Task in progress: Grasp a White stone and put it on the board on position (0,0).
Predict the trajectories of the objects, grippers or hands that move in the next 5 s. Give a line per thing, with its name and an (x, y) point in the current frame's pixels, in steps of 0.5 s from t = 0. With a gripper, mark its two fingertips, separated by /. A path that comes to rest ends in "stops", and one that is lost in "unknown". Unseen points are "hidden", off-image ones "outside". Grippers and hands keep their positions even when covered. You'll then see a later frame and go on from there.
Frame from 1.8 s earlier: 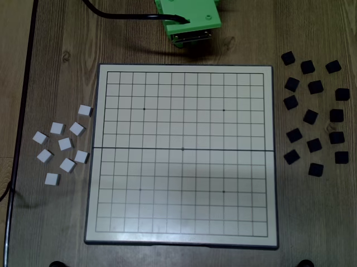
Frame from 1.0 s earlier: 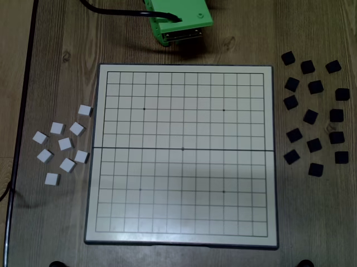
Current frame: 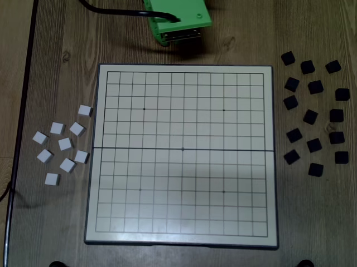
gripper: (166, 24)/(167, 24) (157, 18)/(158, 17) (121, 31)/(122, 30) (83, 53)/(84, 53) (71, 71)/(74, 70) (70, 87)/(74, 84) (71, 97)/(75, 93) (63, 111)/(68, 109) (46, 132)/(51, 128) (47, 129)/(51, 126) (49, 130)/(53, 126)

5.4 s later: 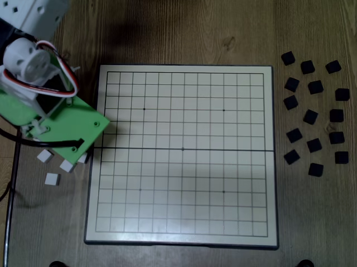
gripper: (46, 133)/(50, 129) (50, 139)/(54, 135) (52, 140)/(56, 135) (51, 135)/(57, 129) (51, 134)/(57, 128) (58, 127)/(63, 122) (55, 126)/(60, 121) (58, 121)/(62, 116) (65, 110)/(71, 105) (78, 96)/(81, 92) (64, 110)/(69, 105)

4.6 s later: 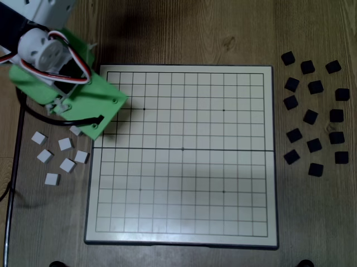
gripper: (74, 101)/(79, 96) (62, 111)/(67, 105) (52, 120)/(59, 114) (53, 120)/(62, 114) (58, 118)/(68, 112) (58, 116)/(62, 113) (56, 119)/(57, 118) (71, 97)/(72, 96) (125, 98)/(127, 97) (164, 121)/(166, 121) (172, 124)/(174, 124)

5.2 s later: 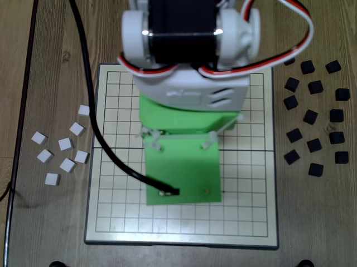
gripper: (177, 132)/(179, 132) (177, 142)/(179, 142) (178, 145)/(180, 145) (175, 146)/(177, 146) (172, 145)/(174, 145) (172, 146)/(174, 146) (172, 146)/(174, 146) (175, 145)/(182, 145) (175, 145)/(183, 145) (175, 130)/(184, 130) (180, 132)/(188, 132)

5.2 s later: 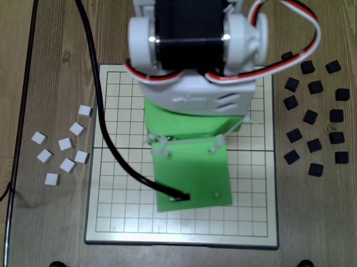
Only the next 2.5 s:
gripper: (180, 135)/(188, 135) (180, 90)/(188, 90) (179, 36)/(185, 37) (176, 33)/(177, 33) (176, 32)/(177, 32) (176, 23)/(177, 23)

